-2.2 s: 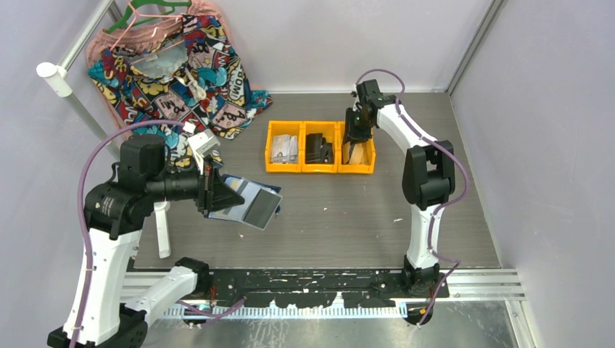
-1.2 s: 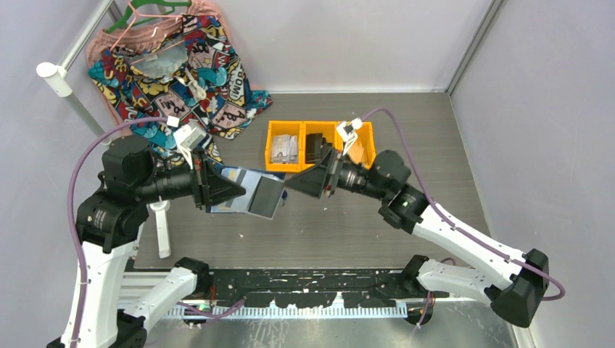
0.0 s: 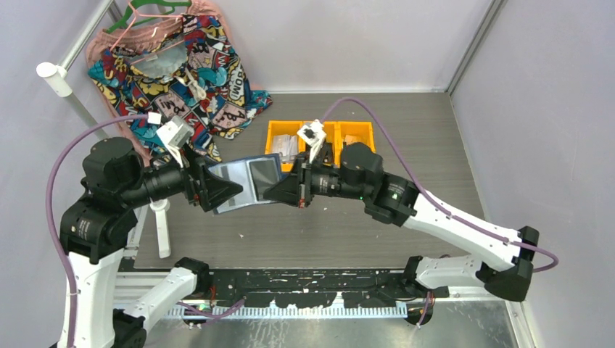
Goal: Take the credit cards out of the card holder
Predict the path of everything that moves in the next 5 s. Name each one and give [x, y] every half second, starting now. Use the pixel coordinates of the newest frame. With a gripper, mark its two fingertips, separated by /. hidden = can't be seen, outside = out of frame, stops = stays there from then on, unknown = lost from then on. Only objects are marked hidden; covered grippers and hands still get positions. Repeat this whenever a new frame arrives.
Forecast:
blue card holder: [246, 184] [236, 236] [231, 237] [241, 211] [249, 219] [254, 239] [254, 231] [253, 210] [255, 192] [260, 190] [261, 192]
black card: [264, 179] [249, 222] [244, 221] [248, 194] [249, 200] [245, 222] [243, 220] [243, 204] [244, 186] [249, 184] [251, 186]
white card with grey stripe: hidden [224, 251] [222, 254] [235, 231] [250, 241] [263, 258] [266, 244] [266, 220] [268, 202] [274, 202] [276, 203]
robot's left gripper: [228, 168]/[244, 185] [243, 202]/[248, 219] [248, 224]/[248, 225] [247, 193]/[247, 194] [239, 186]/[250, 195] [253, 216]/[254, 223] [250, 232]/[250, 233] [245, 192]/[246, 193] [247, 181]/[248, 181] [252, 177]/[253, 178] [254, 177]/[254, 177]
robot's right gripper: [264, 195]/[265, 194] [259, 236]/[260, 235] [255, 238]/[257, 232] [257, 208]/[262, 199] [252, 205]/[253, 205] [253, 232]/[254, 231] [254, 230]/[258, 219] [276, 167]/[282, 166] [253, 188]/[258, 190] [254, 187]/[254, 188] [261, 188]/[261, 188]

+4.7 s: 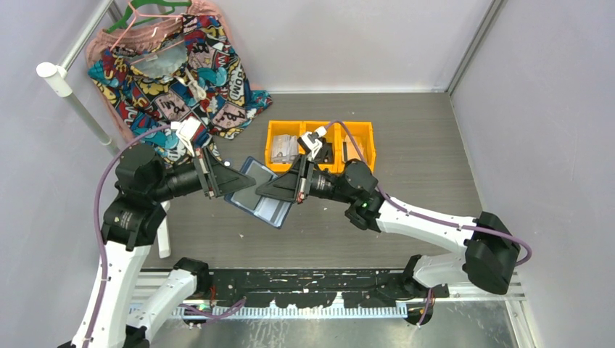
blue card holder: [260, 192] [261, 192] [262, 191] [260, 188] [233, 178] [234, 193] [243, 207] [247, 212] stops
black card: [251, 186] [251, 186] [253, 186] [263, 187] [283, 170] [319, 144] [325, 147] [321, 149] hidden [319, 148] [319, 148]
white card with grey stripe: [275, 204] [278, 203] [279, 203] [278, 200] [248, 186] [247, 199] [256, 214] [261, 220] stops
robot's left gripper: [254, 178]/[255, 178] [253, 176]/[253, 176] [251, 175]/[252, 174] [251, 173]/[251, 172] [233, 165]/[234, 166] [231, 185]/[232, 185] [240, 198]/[241, 199] [241, 203]/[242, 204] [241, 202]/[242, 203] [240, 197]/[240, 198] [240, 194]/[240, 196]
robot's right gripper: [257, 189]/[257, 190] [263, 188]/[262, 189] [262, 186]/[262, 186] [270, 187]/[270, 187] [288, 181]/[288, 181] [329, 139]/[329, 139] [326, 147]/[326, 147] [312, 142]/[321, 143] [283, 145]/[299, 143] [284, 220]/[282, 211] [278, 218]/[277, 214]

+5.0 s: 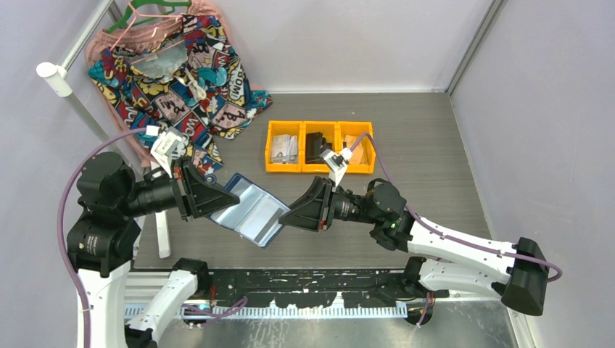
blue card holder: [249, 210] [250, 208] [250, 206] [250, 206] [250, 205] [249, 203] [247, 206] [236, 204] [227, 206] [222, 210] [220, 210]
white card with grey stripe: [265, 221] [267, 220] [266, 217] [266, 217] [266, 216] [265, 215] [257, 214] [249, 211] [242, 211] [234, 212] [231, 210]
robot's left gripper: [239, 194]/[240, 195] [239, 190]/[239, 191] [239, 188]/[239, 189] [239, 188]/[240, 189] [239, 187]/[239, 188] [238, 186]/[239, 186] [238, 189]/[238, 190] [238, 196]/[243, 204] [235, 204]/[243, 221] [234, 208]/[243, 234] [226, 206]/[238, 228]
robot's right gripper: [278, 219]/[277, 215] [276, 226]/[275, 224] [276, 223]/[275, 222] [271, 225]/[272, 223] [273, 228]/[273, 226] [270, 220]/[271, 218] [262, 211]/[264, 207] [254, 202]/[255, 201] [247, 207]/[248, 206] [246, 207]/[247, 207] [240, 206]/[242, 205]

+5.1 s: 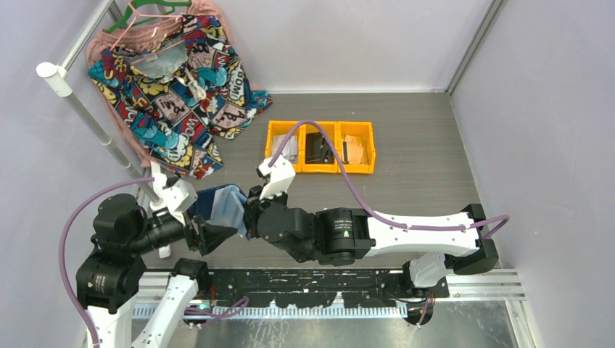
blue card holder: [220, 210] [231, 204] [231, 212] [232, 216] [238, 212] [245, 208] [254, 208] [251, 212] [251, 215] [250, 213] [248, 211]
white card with grey stripe: [231, 210] [229, 199] [223, 207] [219, 213] [224, 211] [233, 206] [238, 205] [237, 208] [240, 212] [243, 212] [245, 211]
orange card: hidden [240, 207] [238, 216] [239, 221] [249, 216] [261, 211] [271, 213] [270, 222] [270, 224] [270, 222] [268, 220]
robot's left gripper: [225, 205]/[237, 227] [215, 202]/[226, 214] [210, 198]/[218, 204] [220, 207]/[221, 209] [213, 198]/[215, 199] [235, 198]/[236, 199] [242, 198]/[242, 199] [243, 202]/[243, 204] stops
robot's right gripper: [240, 205]/[241, 205] [246, 202]/[248, 202] [243, 209]/[245, 208] [246, 217]/[247, 216] [289, 193]/[304, 187] [240, 225]/[252, 216] [248, 205]/[253, 203] [246, 208]/[246, 208] [248, 211]/[248, 211] [255, 212]/[255, 212] [255, 212]/[255, 211]

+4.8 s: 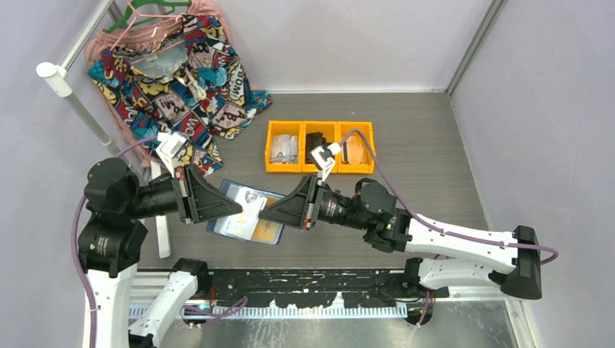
blue card holder: [249, 211] [247, 209] [246, 204] [236, 203] [233, 218] [233, 222] [231, 204] [231, 179] [233, 184] [236, 209] [239, 253]
white card with grey stripe: [245, 211] [251, 212] [268, 205] [290, 168] [285, 151] stops
orange card: [269, 220] [268, 217] [267, 210] [254, 205] [248, 220] [246, 224] [248, 203] [251, 176] [253, 182] [253, 201] [252, 243]
robot's left gripper: [243, 204]/[243, 205] [243, 202]/[243, 203] [238, 195]/[239, 196] [231, 196]/[232, 197] [224, 215]/[225, 217] [224, 217]/[225, 219] [222, 202]/[224, 204] [222, 171]/[223, 172] [221, 177]/[222, 178] [197, 175]/[223, 197] [228, 212]/[239, 238]
robot's right gripper: [259, 211]/[259, 211] [256, 211]/[256, 211] [276, 211]/[276, 211] [305, 158]/[305, 158] [288, 147]/[288, 147] [279, 138]/[281, 138] [272, 131]/[291, 136] [260, 188]/[263, 183] [255, 184]/[255, 184] [260, 200]/[260, 199] [256, 244]/[257, 242]

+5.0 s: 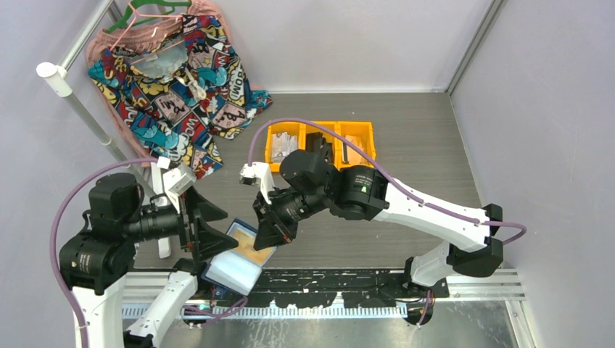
blue card holder: [239, 257] [235, 256] [239, 236] [239, 231] [249, 249] [255, 258] [258, 247] [258, 230] [258, 233] [257, 236] [251, 222]
orange card: [252, 246] [244, 242] [240, 222] [238, 216] [241, 237] [244, 248] [245, 238] [243, 224] [242, 227] [241, 232] [239, 220]
robot's left gripper: [229, 214]/[239, 240] [238, 238]/[239, 242] [236, 208]/[237, 210] [229, 202]/[235, 213] [238, 220]/[242, 238] [240, 246]/[240, 253] [243, 238]/[243, 240] [242, 227]/[242, 228] [239, 220]/[243, 229] [247, 232]/[246, 235] [245, 222]/[245, 224]
robot's right gripper: [256, 245]/[256, 243] [247, 248]/[247, 247] [254, 228]/[258, 214] [247, 210]/[247, 209] [242, 230]/[243, 228] [247, 245]/[247, 243] [247, 240]/[251, 228] [261, 223]/[263, 217] [263, 226]/[263, 226] [265, 240]/[265, 239] [270, 193]/[282, 182]

